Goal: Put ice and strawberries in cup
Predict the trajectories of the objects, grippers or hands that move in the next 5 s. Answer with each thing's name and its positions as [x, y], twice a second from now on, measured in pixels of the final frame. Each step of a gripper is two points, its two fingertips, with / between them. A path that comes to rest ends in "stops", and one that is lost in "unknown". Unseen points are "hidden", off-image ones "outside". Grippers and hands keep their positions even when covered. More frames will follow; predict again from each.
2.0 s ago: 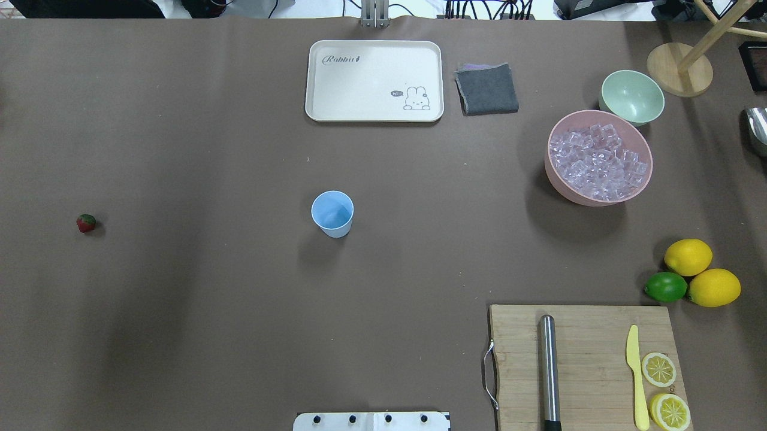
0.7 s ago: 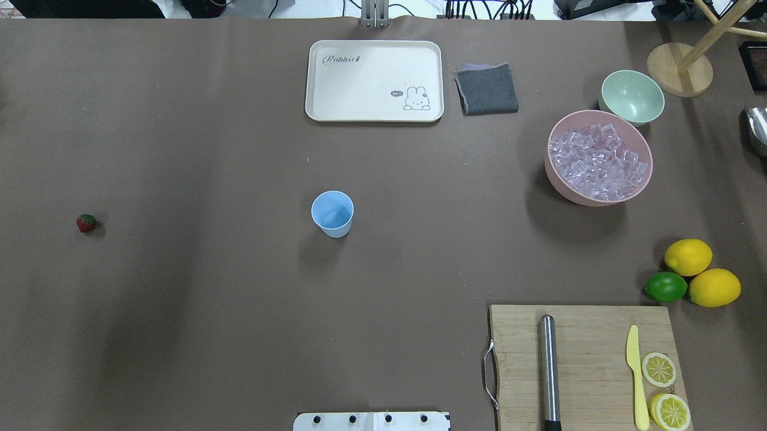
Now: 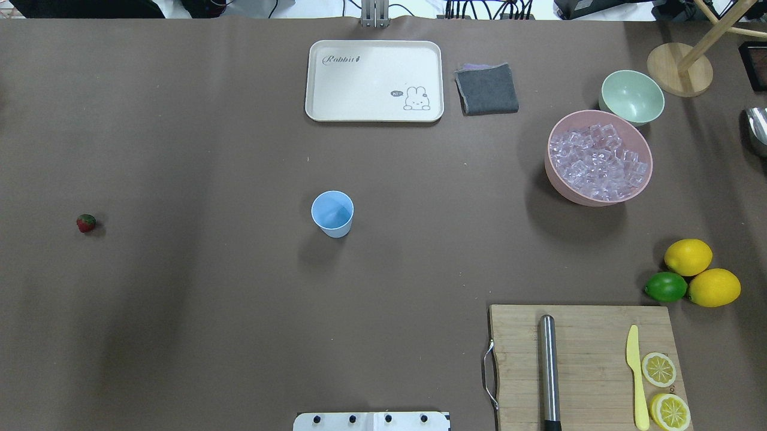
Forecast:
black robot gripper: outside outside outside outside outside outside [714, 124]/[759, 137] [641, 136]/[691, 147] [611, 137]/[661, 155] [593, 137]/[639, 160] [577, 142]/[617, 164]

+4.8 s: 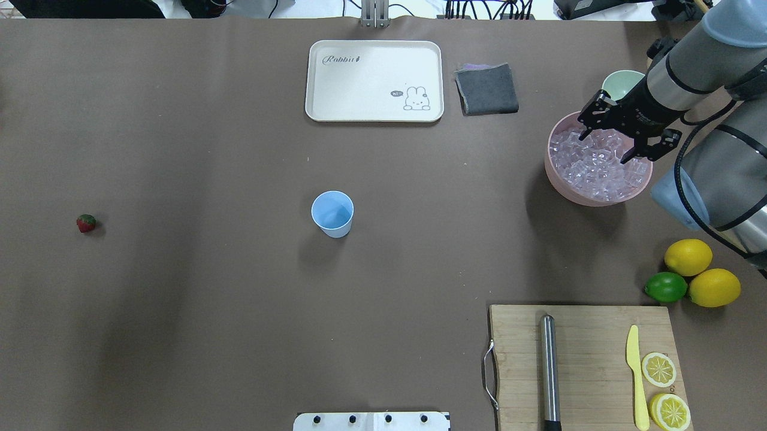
clear ice cube: [579, 168] [579, 168] [579, 168] [579, 168] [579, 167] [579, 165] [580, 163] [591, 137] [524, 122] [440, 148] [363, 180]
black robot gripper: [581, 138]/[623, 162] [571, 147]/[610, 167] [563, 154]/[599, 172] [561, 158]/[594, 175] [562, 161]/[591, 176] [565, 162]/[588, 173] [569, 163]/[585, 170] [581, 137]/[597, 144] [514, 122]/[530, 129] [430, 149]/[446, 155] [352, 181]/[370, 186]

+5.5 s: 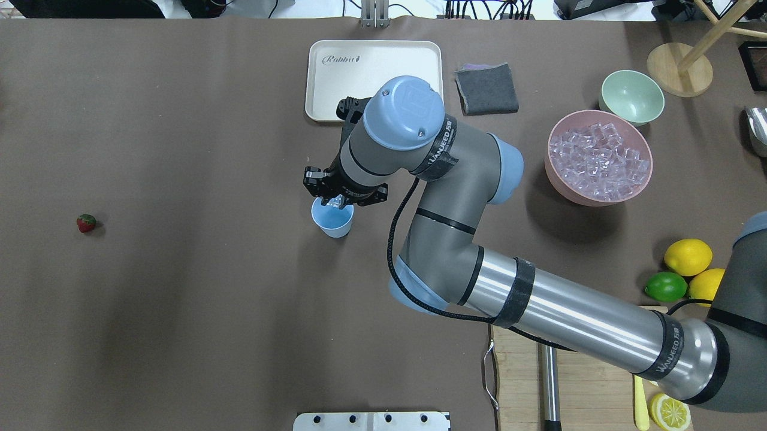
clear ice cube: [336, 201] [331, 214] stops
black robot gripper: [324, 204]/[343, 207] [316, 209]/[347, 216] [336, 180]/[383, 189] [420, 136]/[472, 138] [505, 125]/[529, 112] [544, 129]/[559, 113] [571, 137]/[583, 119] [581, 149]/[592, 130] [577, 162]/[587, 142] [572, 172]/[582, 151] [569, 177]/[579, 157]

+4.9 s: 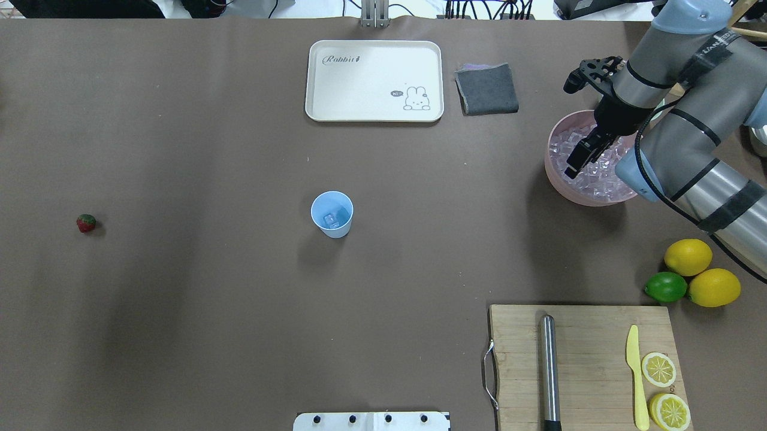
clear ice cube: [573, 177] [573, 177] [573, 177] [573, 177] [570, 159] [567, 139] [548, 126] [485, 137] [386, 187] [334, 217] [335, 211]
black robot gripper: [569, 176]/[580, 156] [566, 181]/[576, 161] [567, 183]/[575, 164] [568, 184]/[574, 171] [566, 165]/[572, 154] [564, 145]/[569, 134] [544, 130]/[553, 123] [478, 142]/[493, 139] [375, 192]/[394, 192] [322, 221]/[342, 222] [323, 215]/[344, 216]

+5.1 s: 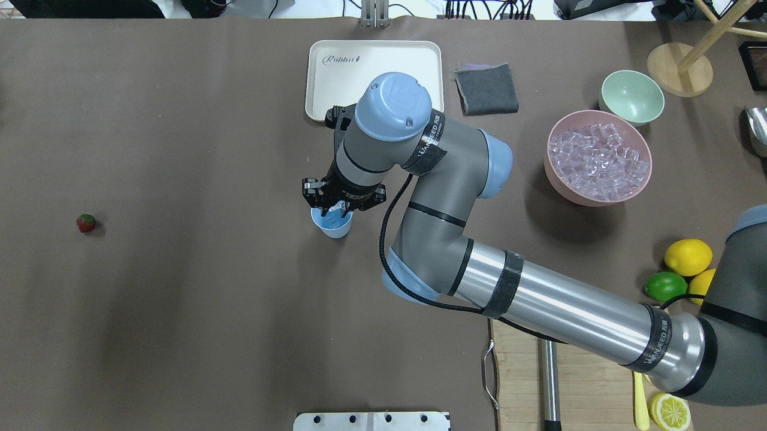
black robot gripper: [324, 214]/[344, 215] [310, 207]/[355, 212] [395, 166]/[446, 171] [491, 127]/[545, 131] [572, 116]/[626, 114] [575, 119]/[625, 115] [573, 125]/[619, 119] [566, 137]/[610, 131] [563, 144]/[608, 136] stops

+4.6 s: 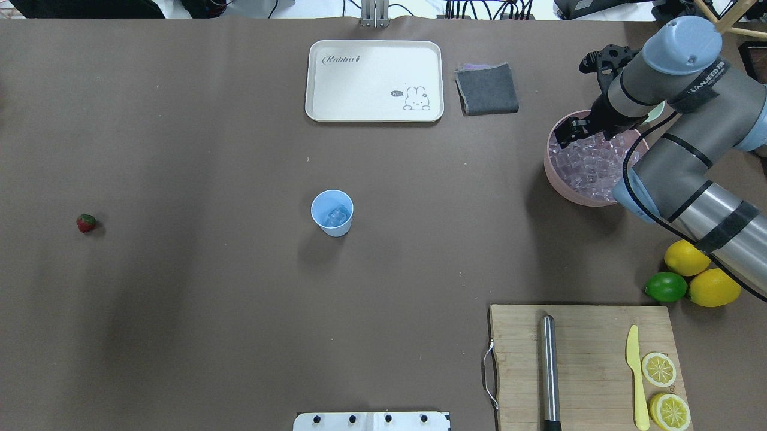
clear ice cube: [580, 141] [583, 139] [587, 136] [579, 137] [520, 154] [455, 173] [377, 198] [359, 200] [343, 202] [341, 209] [339, 218]
black robot gripper: [563, 147]/[606, 139] [569, 143]/[604, 136] [575, 139]/[601, 134] [569, 139]/[588, 135] [510, 156]/[529, 153] [444, 175]/[465, 174] [365, 199]/[385, 200] [347, 201]/[368, 203] [332, 203]/[352, 205] [322, 202]/[356, 206] [312, 193]/[366, 201]

